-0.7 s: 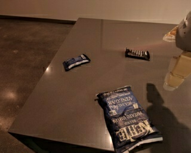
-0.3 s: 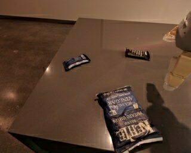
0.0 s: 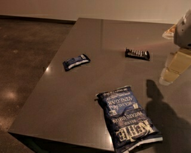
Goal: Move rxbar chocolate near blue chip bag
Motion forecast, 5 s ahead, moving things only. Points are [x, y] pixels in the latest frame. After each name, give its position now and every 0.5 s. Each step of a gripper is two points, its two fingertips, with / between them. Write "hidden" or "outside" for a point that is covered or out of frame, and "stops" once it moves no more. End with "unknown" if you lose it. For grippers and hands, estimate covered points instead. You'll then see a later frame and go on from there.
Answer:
black chocolate rxbar: [137, 54] [137, 54] [137, 54] [137, 54] [137, 54] [137, 54] [136, 55] [136, 56] [137, 58] [139, 61] [139, 67]
robot gripper: [163, 83]/[163, 36] [155, 70]/[159, 31] [150, 63]/[154, 31] [146, 61]/[150, 34] [143, 62]/[147, 39] [140, 64]/[144, 42] [138, 62]/[141, 48] [139, 60]/[139, 52] [141, 59]/[140, 54] [143, 60]/[142, 57] [144, 67]/[141, 63]

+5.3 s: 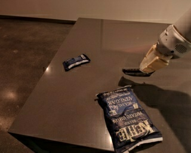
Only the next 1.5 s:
black chocolate rxbar: [138, 72] [140, 78] [141, 83] [142, 87]
robot gripper: [144, 71]/[141, 67] [144, 78]/[140, 67] [144, 84]/[139, 67] [144, 88]/[139, 68]

